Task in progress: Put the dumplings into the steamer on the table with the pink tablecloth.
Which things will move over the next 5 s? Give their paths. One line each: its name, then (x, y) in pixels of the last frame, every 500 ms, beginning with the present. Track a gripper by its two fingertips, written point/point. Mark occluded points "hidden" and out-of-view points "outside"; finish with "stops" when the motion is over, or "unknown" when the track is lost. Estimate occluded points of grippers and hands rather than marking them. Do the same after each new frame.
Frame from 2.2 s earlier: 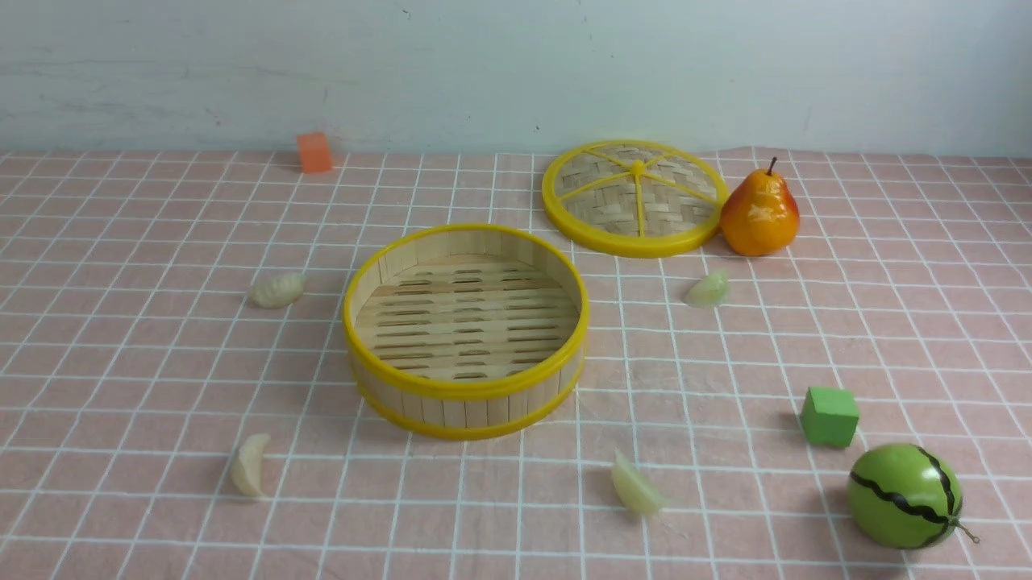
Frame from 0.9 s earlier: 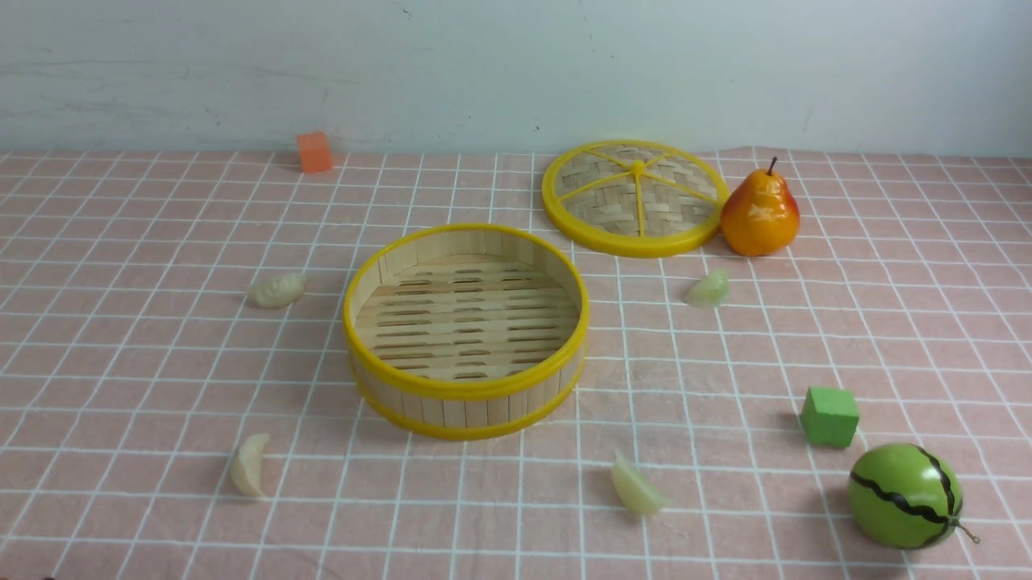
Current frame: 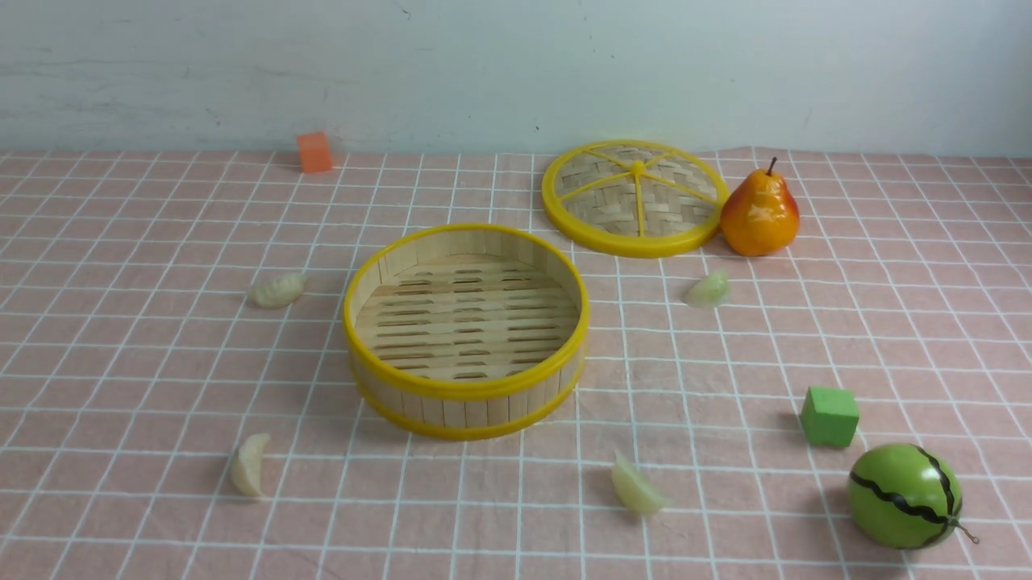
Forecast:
white dumpling: (277, 290) (277, 290) (277, 290) (273, 297) (279, 310) (351, 305) (424, 300) (424, 300) (424, 300) hidden hidden
white dumpling: (248, 464) (248, 464) (248, 464) (248, 464) (248, 464) (248, 464) (248, 464) (248, 464) (251, 465) (321, 424) (429, 354)
robot's left gripper: outside (150, 237)/(150, 237) (253, 217)/(290, 220) (267, 257)/(318, 271) (276, 293)/(294, 294) (438, 224)/(456, 219) (414, 259)/(465, 251) (259, 398)/(310, 396) (241, 460)/(284, 455) (375, 300)/(402, 297) (418, 341)/(457, 344)
robot's right gripper: outside (996, 426)/(999, 426) (882, 465)/(885, 464) (864, 475)/(868, 473) (859, 473)/(864, 471) (843, 474)/(850, 472) (840, 483)/(847, 481) (837, 512)/(845, 509) (829, 504)/(838, 501) (826, 493)/(835, 489) (808, 480)/(831, 473)

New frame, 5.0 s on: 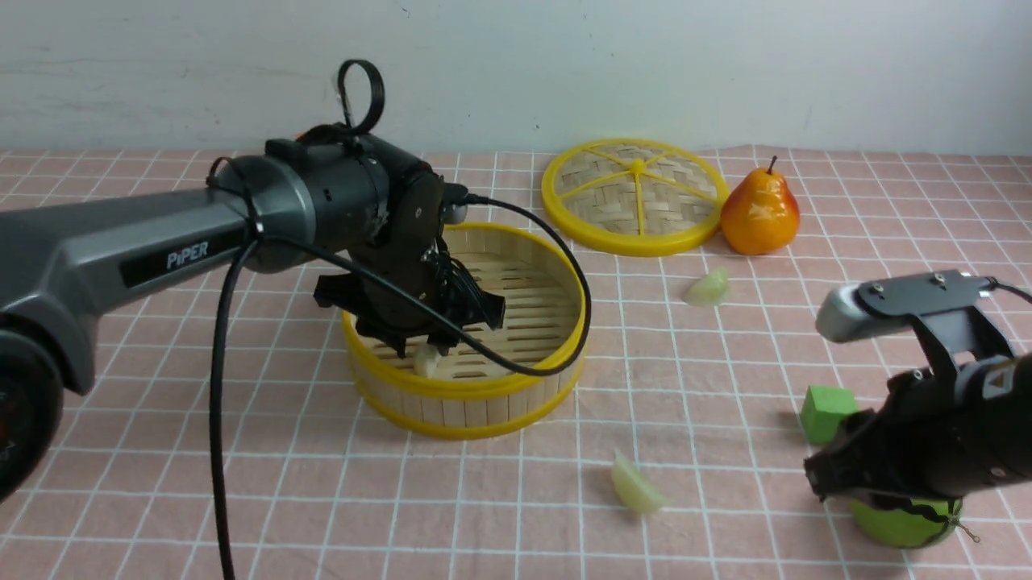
pale green dumpling: (708, 288) (708, 288) (704, 291) (708, 292) (561, 284) (519, 293) (516, 301) (516, 301) (516, 301) hidden (516, 301)
pale green dumpling: (635, 485) (635, 485) (635, 485) (635, 485) (635, 485) (635, 485) (637, 486) (622, 452) (597, 401) hidden (510, 342)
robot's left gripper: (418, 341)/(457, 344) (281, 126)/(316, 127) (46, 427)/(46, 427) outside outside outside outside outside outside outside/(1, 574) outside/(0, 575)
robot's right gripper: (808, 480)/(831, 473) (737, 287)/(786, 295) (683, 267)/(721, 280) (690, 287)/(705, 287) (527, 223)/(541, 218) (479, 265)/(512, 246) (612, 370)/(661, 346) (613, 491)/(640, 471) (493, 316)/(521, 295) (475, 335)/(525, 297) (694, 169)/(700, 165)

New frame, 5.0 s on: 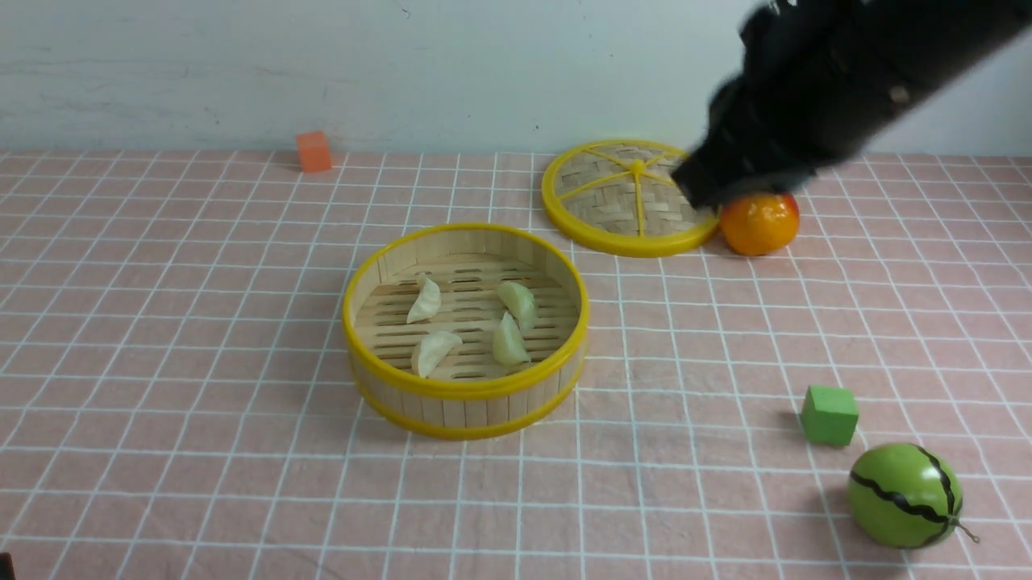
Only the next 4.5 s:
robot's left gripper: outside/(0, 575) outside/(1, 575) outside/(1, 577) outside/(1, 578) outside/(3, 578) outside outside outside stops
robot's right gripper: (694, 169)/(700, 165) outside outside outside outside outside stops

